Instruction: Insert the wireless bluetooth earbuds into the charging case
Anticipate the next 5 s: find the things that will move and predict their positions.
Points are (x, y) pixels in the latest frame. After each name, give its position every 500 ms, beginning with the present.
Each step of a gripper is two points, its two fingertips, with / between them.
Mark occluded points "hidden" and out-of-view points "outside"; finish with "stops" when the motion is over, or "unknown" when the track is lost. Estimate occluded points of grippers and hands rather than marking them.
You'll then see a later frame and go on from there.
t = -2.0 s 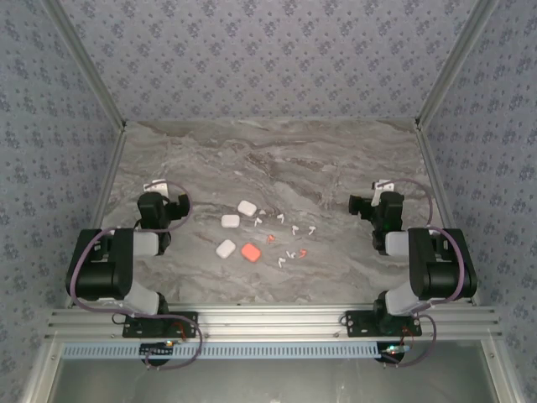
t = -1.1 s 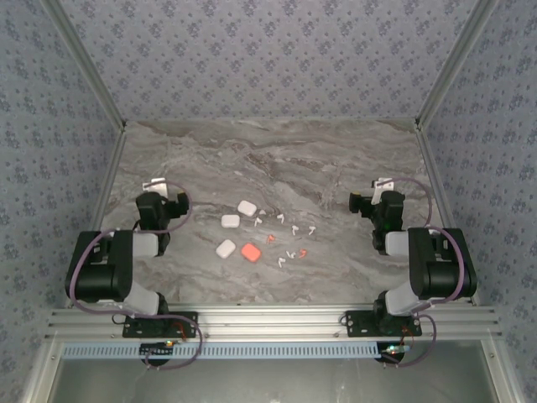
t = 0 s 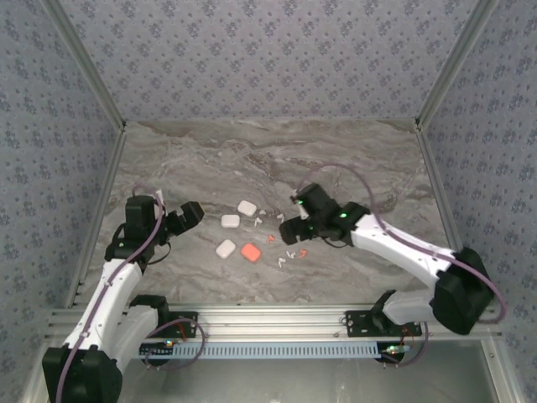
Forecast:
orange charging case: (251, 252) hidden hidden hidden (254, 233) (263, 209) hidden hidden (260, 199) (262, 198) (265, 197)
robot's left gripper: (178, 221)/(199, 209) (179, 224)/(200, 211) (177, 225)/(199, 212) (177, 226)/(199, 213) (185, 220)/(205, 208) (227, 208)/(239, 207) (250, 212)/(258, 212) (258, 213)/(261, 214) (256, 204)/(258, 206) (261, 204)/(263, 208) (261, 203)/(263, 207)
robot's right gripper: (287, 231)/(312, 222) (253, 254)/(274, 240) (246, 258)/(264, 244) (250, 260)/(262, 250) (257, 243)/(266, 234) (266, 218)/(273, 204) (264, 218)/(269, 203) (264, 217)/(270, 202) (275, 218)/(291, 191) (276, 206)/(291, 187) (273, 201)/(287, 185)

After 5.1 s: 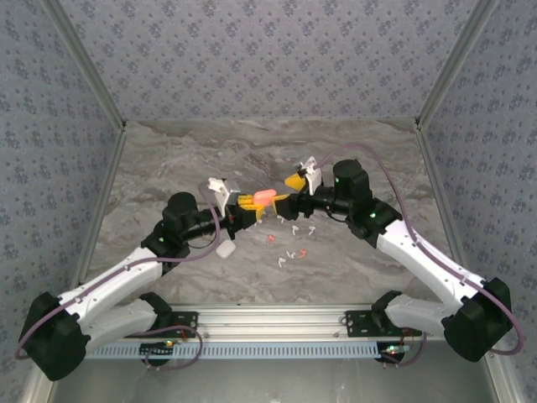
orange charging case: (265, 197) (257, 206) (250, 215) (245, 219) (241, 219) (238, 220) (239, 220) (243, 221) (247, 222) stops
orange earbud: (270, 238) (270, 238) (270, 238) hidden hidden hidden hidden hidden (270, 217) (259, 218) (248, 220)
robot's left gripper: (261, 203)/(263, 207) (261, 204)/(263, 208) (250, 218)/(252, 223) (235, 226)/(237, 231) (234, 227)/(237, 232) (234, 227)/(237, 232) (234, 227)/(237, 232) (237, 228)/(239, 233) (242, 229)/(245, 233) stops
robot's right gripper: (272, 199)/(286, 183) (273, 187)/(288, 173) (291, 203)/(307, 197) (275, 234)/(287, 231) (264, 235)/(274, 231) (264, 239)/(273, 235) (268, 239)/(273, 237) (274, 222)/(278, 220) (277, 213)/(281, 208) (257, 220)/(260, 214) (248, 221)/(250, 215)

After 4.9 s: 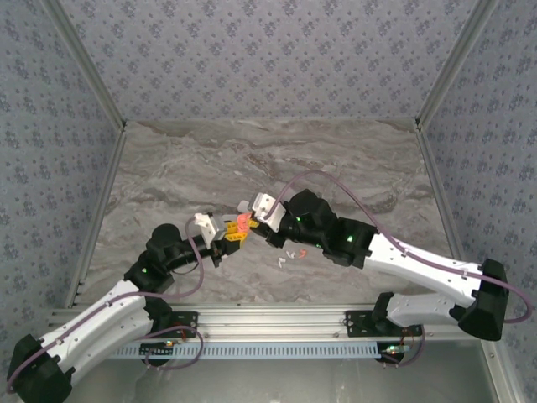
orange earbud: (303, 253) (303, 253) (303, 253) (303, 253) (303, 253) (303, 253) hidden hidden hidden (277, 212) (272, 214)
robot's right gripper: (249, 220)/(252, 214) (244, 224)/(247, 218) (242, 231)/(246, 220) (269, 204)/(279, 192) (300, 233)/(312, 231) (301, 246)/(312, 245) (299, 250)/(308, 249) (301, 251)/(307, 250) (303, 238)/(308, 237) (289, 208)/(293, 203) (269, 216)/(272, 209)

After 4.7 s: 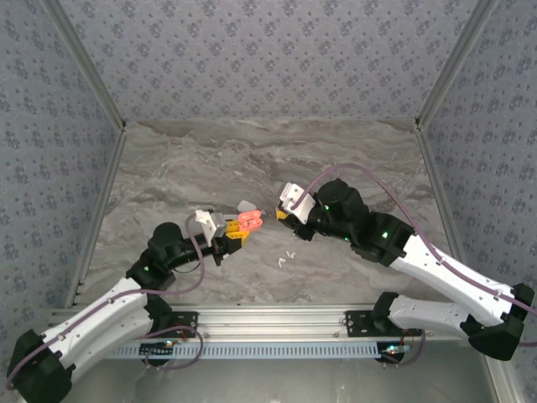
orange charging case: (250, 220) (250, 219) (250, 218) (250, 218) (251, 218) (252, 217) (253, 217) (254, 218) (253, 219) (247, 205) (241, 191)
orange earbud: (277, 212) (268, 215) (259, 217) (252, 219) (251, 221) (248, 220) (250, 220) (251, 221) hidden hidden hidden
robot's left gripper: (246, 227)/(248, 232) (247, 224)/(249, 229) (248, 224)/(250, 228) (248, 223)/(250, 228) (249, 224)/(251, 229) (249, 224)/(251, 228) (249, 224)/(251, 228) (250, 225)/(252, 230) (250, 224)/(252, 229) (248, 209)/(251, 211) (234, 180)/(237, 180)
robot's right gripper: (279, 211)/(282, 205) (265, 215)/(267, 208) (260, 213)/(262, 205) (259, 213)/(262, 206) (259, 219)/(261, 211) (261, 225)/(265, 208) (262, 230)/(270, 199) (255, 240)/(257, 210) (260, 241)/(263, 208) (292, 210)/(314, 192) (297, 212)/(320, 199)

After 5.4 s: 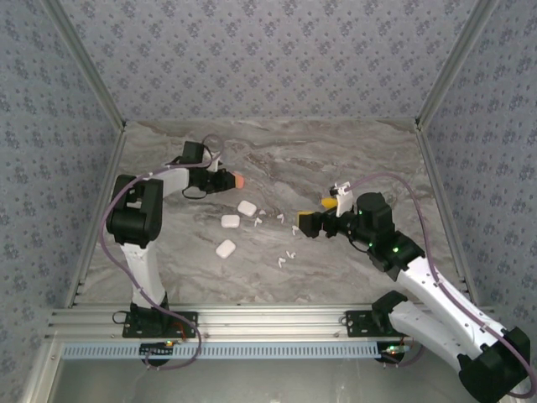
white charging case: (247, 208) (247, 208) (247, 208) (247, 208) hidden hidden (256, 200) (255, 208) (256, 213) (257, 213) (260, 219)
robot's left gripper: (233, 186)/(236, 185) (223, 187)/(234, 185) (197, 181)/(214, 180) (180, 197)/(204, 195) (173, 206)/(199, 204) (181, 211)/(204, 209) (213, 203)/(226, 203) (240, 211)/(247, 217) (250, 216)/(254, 220) (252, 214)/(254, 216) (257, 224)/(259, 229)
robot's right gripper: (299, 213)/(322, 202) (294, 209)/(319, 200) (258, 210)/(276, 194) (247, 215)/(261, 199) (245, 217)/(255, 205) (253, 214)/(260, 205) (260, 217)/(265, 205) (257, 223)/(261, 210) (257, 223)/(261, 210) (261, 233)/(271, 203) (273, 231)/(286, 203)

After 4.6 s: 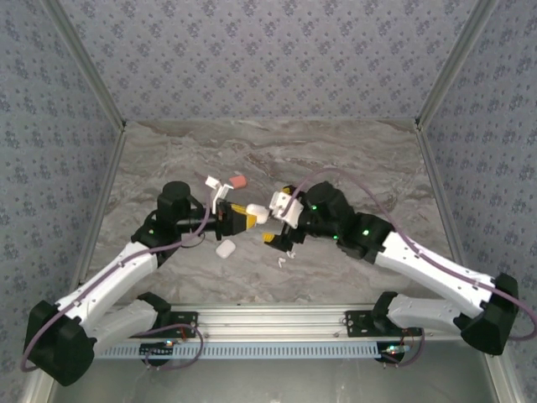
white charging case: (258, 213) (261, 220) (263, 223) (262, 221) (260, 222) (257, 224) stops
white earbud: hidden hidden (262, 212) hidden hidden (262, 212) hidden hidden hidden hidden (276, 206)
robot's left gripper: (254, 215)/(256, 218) (258, 224)/(259, 229) (259, 224)/(260, 229) (259, 225)/(260, 230) (257, 225)/(258, 231) (253, 227)/(255, 233) (251, 230)/(252, 235) (249, 230)/(251, 235) (249, 230)/(251, 235) (249, 229)/(251, 235) (254, 231)/(256, 235)
robot's right gripper: (264, 233)/(277, 200) (272, 232)/(284, 203) (270, 226)/(280, 204) (271, 212)/(283, 191) (290, 204)/(304, 193) (281, 214)/(293, 209) (257, 213)/(266, 208) (253, 220)/(260, 216) (256, 220)/(260, 218) (268, 210)/(272, 207) (278, 203)/(282, 198)

